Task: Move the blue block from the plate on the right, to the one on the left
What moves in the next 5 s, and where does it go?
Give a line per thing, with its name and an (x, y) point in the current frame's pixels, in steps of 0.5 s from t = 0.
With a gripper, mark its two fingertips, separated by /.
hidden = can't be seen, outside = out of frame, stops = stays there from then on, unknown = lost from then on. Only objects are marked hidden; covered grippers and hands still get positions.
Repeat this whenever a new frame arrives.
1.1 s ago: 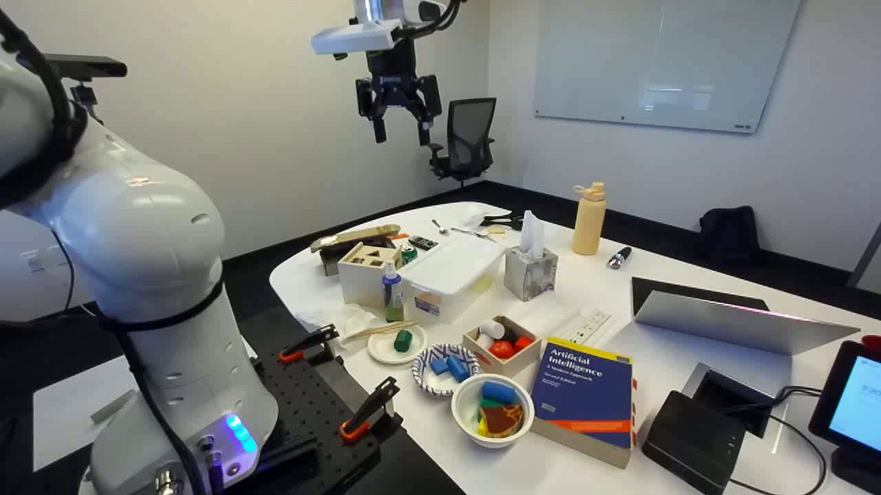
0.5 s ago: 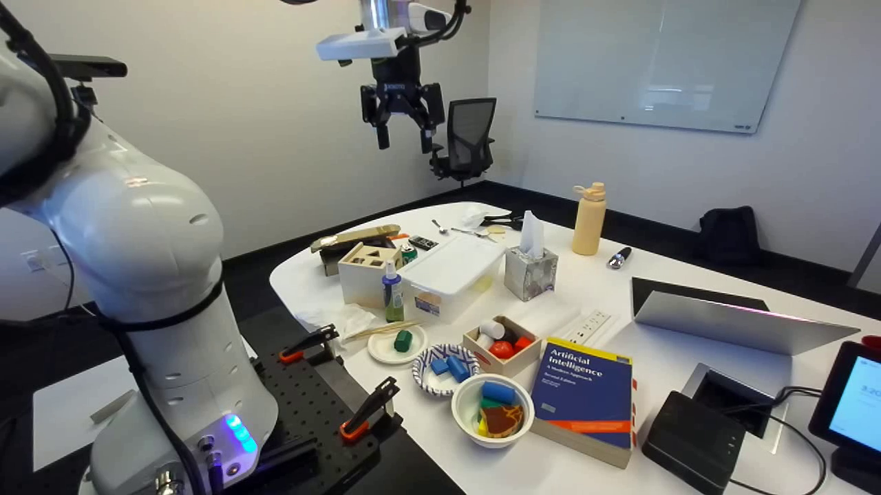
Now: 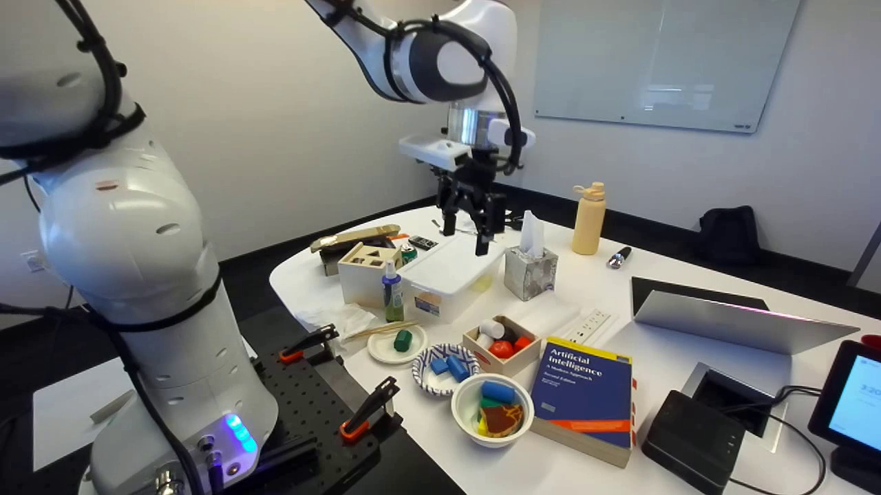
blue cylindrical block: (498, 392) (498, 392) (498, 392) (498, 392) (498, 392) (498, 392) (498, 393) (497, 397) (499, 387) (472, 374) (445, 360)
gripper: (480, 250)/(449, 233) (499, 331)/(482, 302) (503, 368)/(496, 335) (498, 401)/(496, 364) (493, 412)/(491, 375) (500, 414)/(497, 378) (500, 414)/(497, 383) (499, 409)/(498, 396) (502, 397)/(500, 384) (457, 351)/(453, 339) (437, 360)/(432, 349)

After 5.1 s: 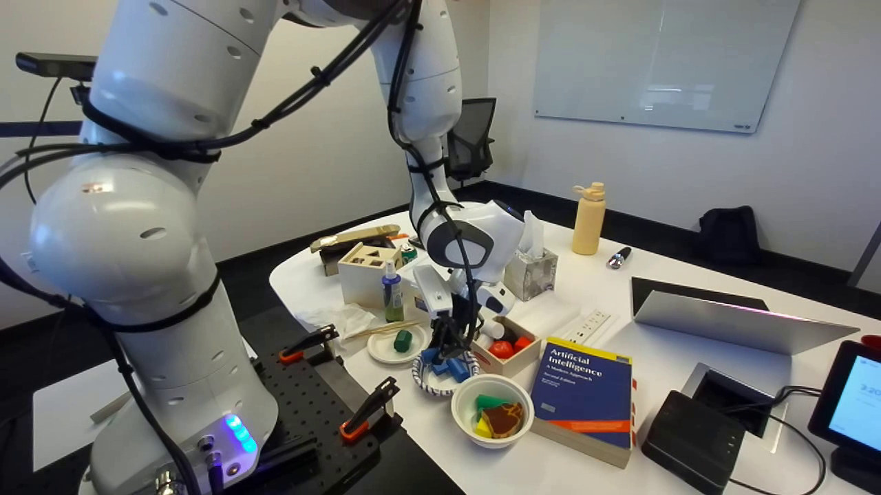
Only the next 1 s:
blue cylindrical block: (438, 356) (440, 371) (442, 377)
gripper: (437, 363)/(433, 352) (444, 371)/(434, 348) (469, 342)/(454, 313)

